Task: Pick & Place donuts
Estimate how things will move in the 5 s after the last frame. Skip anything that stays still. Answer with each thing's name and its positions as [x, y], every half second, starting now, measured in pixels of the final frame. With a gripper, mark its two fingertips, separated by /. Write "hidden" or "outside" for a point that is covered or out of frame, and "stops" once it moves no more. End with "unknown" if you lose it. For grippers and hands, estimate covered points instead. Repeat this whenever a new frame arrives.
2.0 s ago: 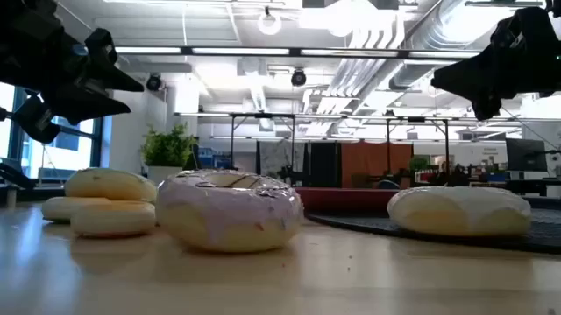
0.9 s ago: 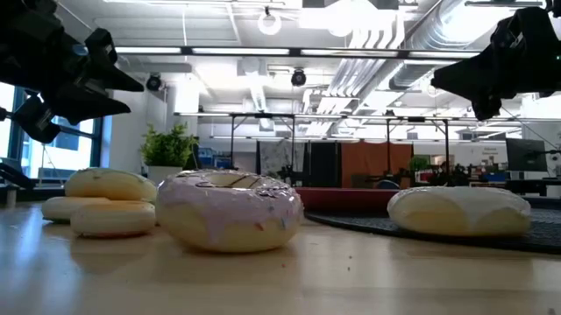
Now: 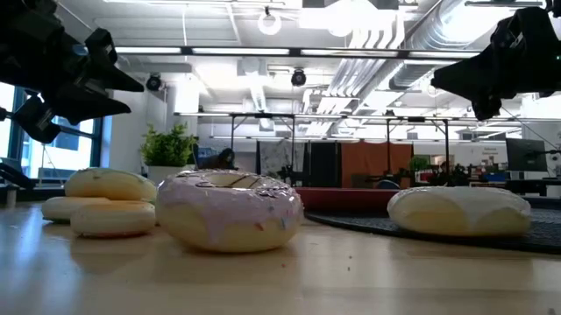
robot's left gripper: [141, 91]/[129, 110] [143, 91]/[132, 110] [150, 47]/[146, 56] [146, 23]/[144, 29] [147, 26]/[142, 24] [150, 45]/[150, 40] [149, 68]/[139, 61] [136, 88]/[119, 79] [149, 86]/[135, 77] [118, 118]/[78, 118] [105, 113]/[58, 114]
robot's right gripper: [436, 76]/[434, 82] [435, 80]/[433, 81] [435, 65]/[433, 70] [437, 49]/[435, 56] [438, 43]/[436, 53] [434, 46]/[432, 58] [395, 123]/[402, 131] [373, 107]/[380, 119] [376, 78]/[385, 111] [354, 88]/[364, 124] [290, 95]/[305, 128]

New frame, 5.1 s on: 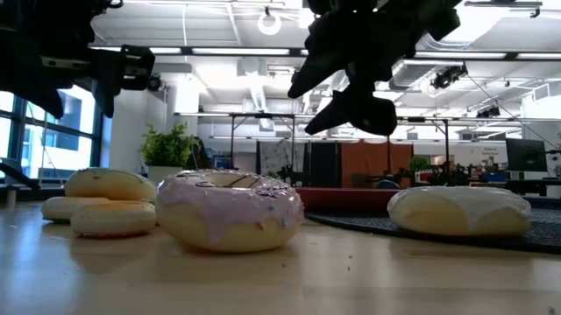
green iced donut: [110, 186] [110, 186] [110, 186] [110, 186] [110, 186] [110, 186] [110, 186] [112, 186] [114, 186] [146, 173] [197, 153]
robot's left gripper: [108, 113]/[62, 114] [106, 103]/[59, 103] [78, 97]/[23, 99] [61, 137]/[5, 140] [76, 148]/[25, 154] [90, 155]/[49, 165] [101, 158]/[64, 170] [102, 177]/[64, 192] [102, 181]/[79, 191] [127, 119]/[127, 119] [187, 148]/[187, 149]
robot's right gripper: [289, 95]/[304, 128] [277, 71]/[291, 110] [275, 80]/[292, 121] [277, 77]/[294, 118] [279, 81]/[296, 121] [282, 94]/[299, 130] [280, 99]/[297, 133] [281, 101]/[299, 135] [284, 101]/[302, 137] [280, 79]/[297, 113] [290, 74]/[306, 105]

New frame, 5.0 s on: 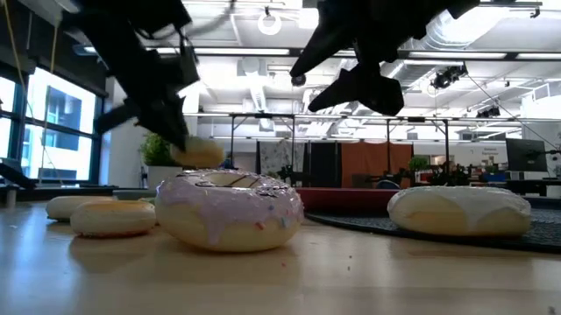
green iced donut: [197, 153] [189, 171] hidden hidden hidden hidden hidden hidden hidden hidden hidden
pink iced donut with sprinkles: [230, 211] [230, 211] [230, 211] [230, 211] [230, 211] [230, 211] [230, 211] [230, 211] [230, 211] [217, 214] [197, 220]
robot's left gripper: [187, 148]/[187, 149] [185, 170]/[185, 170] [177, 177]/[161, 184] [182, 125]/[161, 133] [190, 83]/[168, 90] [193, 75]/[170, 80] [191, 67]/[163, 70] [154, 69]/[110, 76] [147, 69]/[94, 72] [144, 119]/[84, 118] [144, 175]/[66, 178]
robot's right gripper: [290, 74]/[306, 105] [293, 79]/[310, 109] [295, 81]/[311, 110] [297, 81]/[314, 112] [293, 83]/[311, 114] [289, 75]/[306, 108] [273, 74]/[292, 110] [234, 99]/[261, 142] [262, 143]/[295, 180] [254, 192]/[279, 219] [234, 172]/[259, 208]

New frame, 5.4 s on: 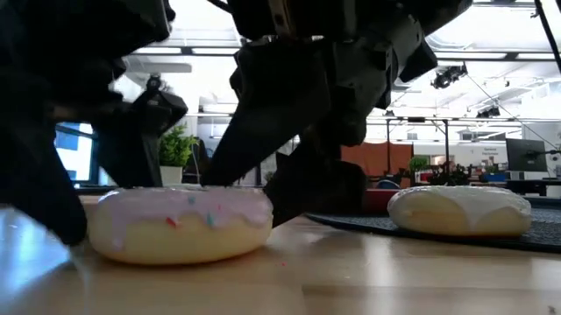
pink iced donut with sprinkles: [181, 225] [180, 224] [204, 135] [193, 113] [187, 169] [196, 182] stops
white iced donut: [459, 212] [459, 212] [459, 212] [459, 212] [459, 212] [459, 212] [459, 212] [458, 212] [453, 212] [447, 213] [444, 210]
robot's left gripper: [154, 218]/[79, 240] [175, 215]/[122, 240] [153, 100]/[113, 114] [102, 10]/[76, 10] [96, 1]/[71, 4] [96, 13]/[72, 18] [96, 18]/[73, 22] [99, 7]/[70, 10] [100, 8]/[71, 12] [105, 15]/[78, 19] [118, 19]/[89, 23]
robot's right gripper: [203, 193]/[235, 238] [202, 187]/[226, 222] [225, 124]/[229, 130] [207, 106]/[209, 108] [201, 166]/[203, 167] [204, 176]/[216, 184] [225, 148]/[245, 158] [371, 137]/[376, 147] [458, 192]/[466, 203] [456, 171]/[462, 194] [440, 216]/[449, 235]

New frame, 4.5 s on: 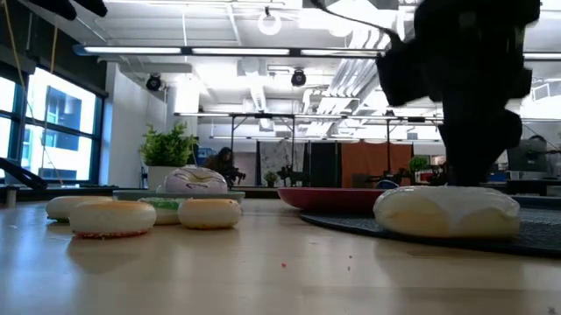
white iced donut: [447, 213] [444, 210] [381, 183] [230, 125] [159, 126] [149, 149] [147, 158] [148, 166] [149, 174] stops
robot's left gripper: [105, 15]/[78, 19] [118, 19]/[89, 23] [116, 22]/[86, 28] [112, 6]/[89, 9] [106, 3]/[87, 8] [104, 6]/[85, 12] [103, 8]/[83, 13] [102, 7]/[82, 12] [101, 3]/[79, 9] [99, 2]/[73, 8] [99, 2]/[74, 8]
robot's right gripper: [456, 171]/[462, 194] [440, 216]/[449, 235] [407, 144]/[408, 147] [216, 108]/[219, 112] [159, 134]/[162, 137] [161, 140]/[170, 146] [163, 152]/[181, 162] [178, 107]/[196, 117] [217, 142]/[238, 157] [207, 207]/[231, 215] [199, 180]/[222, 193]

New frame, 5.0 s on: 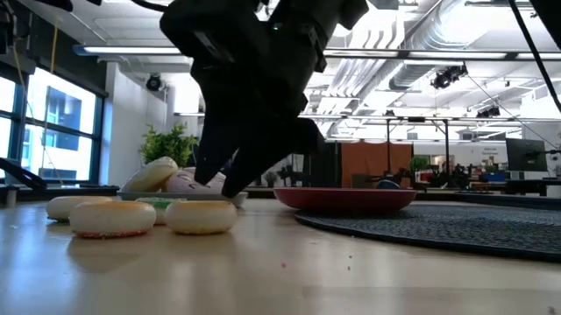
small orange-topped donut: [201, 217] [201, 217] [212, 186] [240, 107] [330, 123] [360, 176] hidden hidden hidden hidden hidden
robot's left gripper: [99, 2]/[74, 8] [100, 2]/[75, 8] [99, 3]/[73, 8] [100, 4]/[76, 10] [100, 6]/[77, 14] [98, 8]/[73, 15] [97, 8]/[72, 14] [97, 8]/[72, 14] [81, 34]/[45, 38] [64, 102]/[4, 109] [79, 159]/[20, 173]
robot's right gripper: [199, 180]/[222, 193] [189, 181]/[212, 193] [200, 208]/[215, 212] [221, 124]/[221, 124] [352, 110]/[352, 110] [356, 180]/[363, 177] [292, 146]/[311, 150] [153, 112]/[182, 142] [201, 138]/[223, 147] [275, 84]/[289, 96] [327, 72]/[342, 85]

